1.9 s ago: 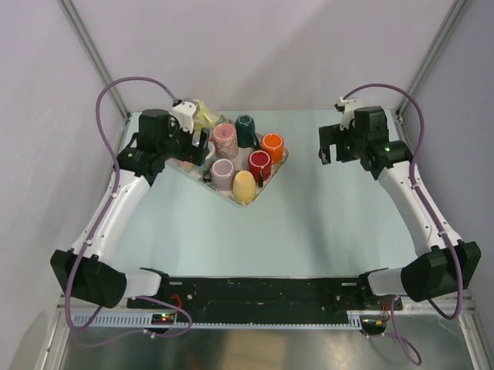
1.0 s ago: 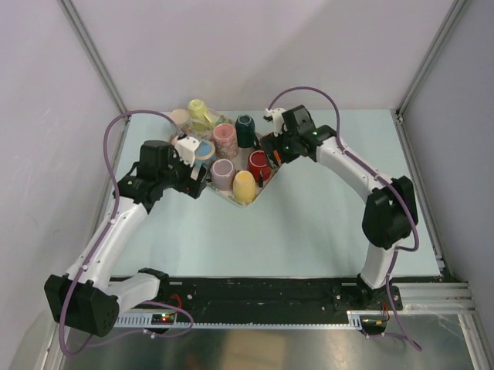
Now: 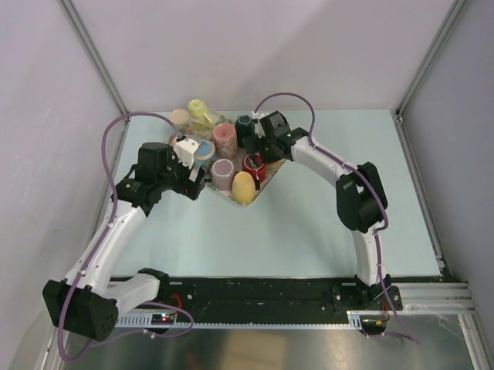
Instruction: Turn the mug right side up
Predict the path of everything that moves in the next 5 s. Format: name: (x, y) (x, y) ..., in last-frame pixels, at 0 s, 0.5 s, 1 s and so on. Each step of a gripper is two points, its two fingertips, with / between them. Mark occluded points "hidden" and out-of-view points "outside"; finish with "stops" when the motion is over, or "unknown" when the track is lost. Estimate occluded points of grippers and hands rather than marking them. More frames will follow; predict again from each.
red mug: (254, 168) (256, 169) (252, 165) (251, 165) (252, 165) (258, 162) (274, 156) (276, 163) (278, 166) (279, 172) (268, 180)
robot's left gripper: (180, 170)/(204, 185) (181, 171)/(204, 185) (182, 171)/(205, 185) (182, 171)/(205, 185) (182, 172)/(205, 185) (186, 172)/(208, 186) (204, 155)/(221, 177) (249, 138)/(258, 163) (273, 154)/(273, 154) (273, 159)/(274, 159) (262, 174)/(262, 174)
robot's right gripper: (252, 166)/(272, 159) (258, 167)/(277, 159) (256, 197)/(273, 185) (259, 179)/(276, 169) (260, 183)/(268, 176) (266, 181)/(267, 180) (283, 173)/(284, 172) (281, 186)/(281, 186) (281, 184)/(281, 186) (296, 176)/(304, 166) (286, 195)/(288, 177)

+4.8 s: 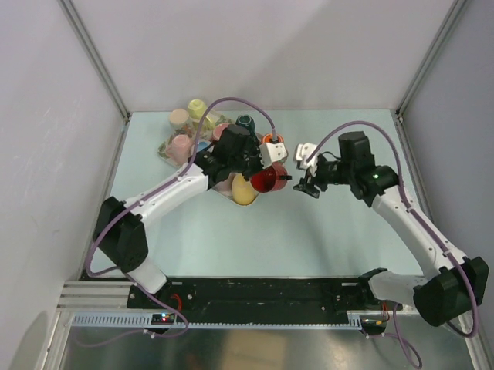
red mug: (269, 178) (264, 184) (285, 178) (318, 163) (323, 144) stops
robot's left gripper: (265, 166)/(266, 166) (261, 177)/(261, 177) (255, 155)/(267, 173) (234, 136)/(253, 153) (219, 147)/(239, 166) (217, 149)/(236, 169) (217, 149)/(236, 169) (217, 150)/(237, 170) (214, 155)/(234, 175) (208, 156)/(228, 176) (208, 157)/(228, 176)
robot's right gripper: (293, 187)/(297, 168) (278, 192)/(279, 177) (287, 192)/(287, 189) (330, 167)/(332, 165) (331, 150)/(334, 149) (332, 152)/(334, 151) (331, 153)/(336, 150) (330, 153)/(338, 149) (294, 140)/(311, 131) (276, 134)/(292, 133) (272, 141)/(278, 139)

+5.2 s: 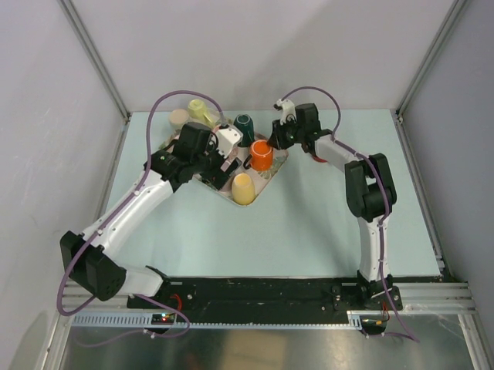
orange mug: (261, 156) (261, 156) (261, 156) (260, 156) (262, 156) (265, 154) (266, 153) (268, 153) (272, 151) stops
robot's right gripper: (268, 144)/(271, 142) (261, 136)/(282, 132) (249, 150)/(272, 146) (249, 156)/(269, 143) (256, 162)/(274, 145) (272, 159)/(291, 144) (260, 165)/(279, 159) (259, 162)/(280, 163) (266, 160)/(286, 160) (264, 156)/(285, 160) (270, 161)/(285, 162)

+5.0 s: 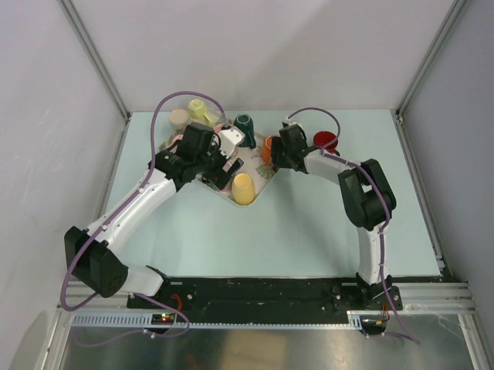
orange mug: (273, 151) (272, 150) (270, 150) (263, 142) (255, 134) (255, 137) (251, 149) (240, 172) (238, 178) (245, 176) (289, 158)
robot's left gripper: (210, 158)/(230, 177) (211, 159)/(231, 178) (211, 159)/(230, 178) (218, 144)/(231, 170) (234, 120)/(243, 145) (246, 123)/(249, 131) (242, 136)/(243, 138) (232, 161)/(233, 163) (232, 170)/(233, 172) (230, 164)/(240, 175) (216, 142)/(237, 156)
robot's right gripper: (272, 162)/(285, 163) (275, 161)/(281, 160) (275, 162)/(277, 161) (274, 147)/(275, 146) (264, 145)/(265, 145) (264, 152)/(264, 152) (264, 149)/(266, 149) (271, 168)/(275, 150) (260, 183)/(258, 166) (257, 176)/(256, 173) (298, 172)/(299, 169)

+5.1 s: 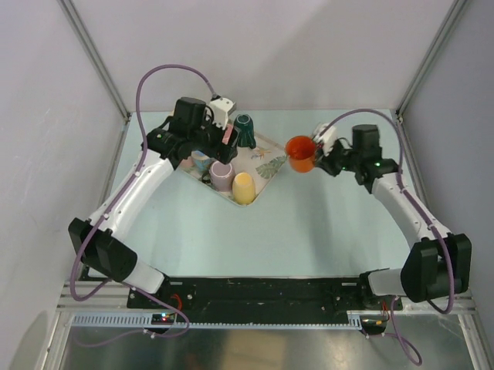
orange mug: (301, 153) (328, 140) (355, 127) (345, 136) (344, 138) (345, 140) (345, 143) stops
robot's left gripper: (215, 140)/(236, 153) (214, 138)/(235, 151) (208, 137)/(229, 150) (208, 138)/(229, 151) (207, 140)/(228, 152) (207, 145)/(228, 157) (208, 147)/(229, 160) (209, 148)/(229, 160) (209, 150)/(230, 162) (202, 164)/(222, 178) (203, 171)/(215, 189)
robot's right gripper: (315, 162)/(316, 160) (365, 140)/(368, 139) (361, 137)/(364, 136) (351, 146)/(354, 145) (352, 149)/(354, 147) (352, 152)/(355, 151) (348, 163)/(354, 160) (351, 163)/(354, 162) (349, 163)/(358, 160) (352, 153)/(370, 147) (283, 176)/(293, 160)

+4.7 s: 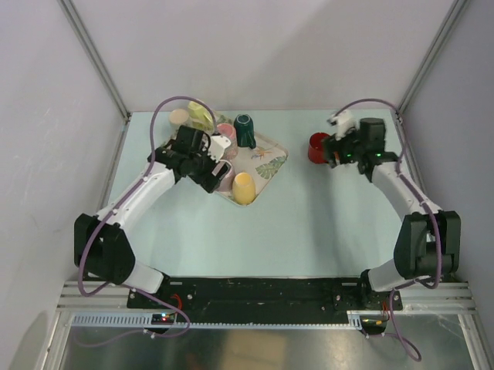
lilac mug: (222, 175) (224, 174) (227, 173) (238, 166) (249, 159) (249, 158) (249, 157) (251, 155) stops
robot's left gripper: (201, 169)/(218, 185) (206, 171)/(218, 187) (216, 165)/(229, 178) (231, 157)/(244, 166) (238, 149)/(254, 156) (221, 146)/(228, 149) (224, 149)/(231, 154) (234, 158)/(241, 164) (251, 163)/(257, 169) (256, 156)/(267, 163) (231, 148)/(246, 156)
robot's right gripper: (325, 155)/(341, 145) (280, 180)/(288, 162) (276, 189)/(283, 172) (272, 189)/(280, 173) (273, 178)/(285, 165) (270, 172)/(282, 161) (264, 170)/(276, 159) (260, 163)/(274, 155) (268, 142)/(283, 136) (277, 146)/(293, 142) (281, 143)/(297, 139)

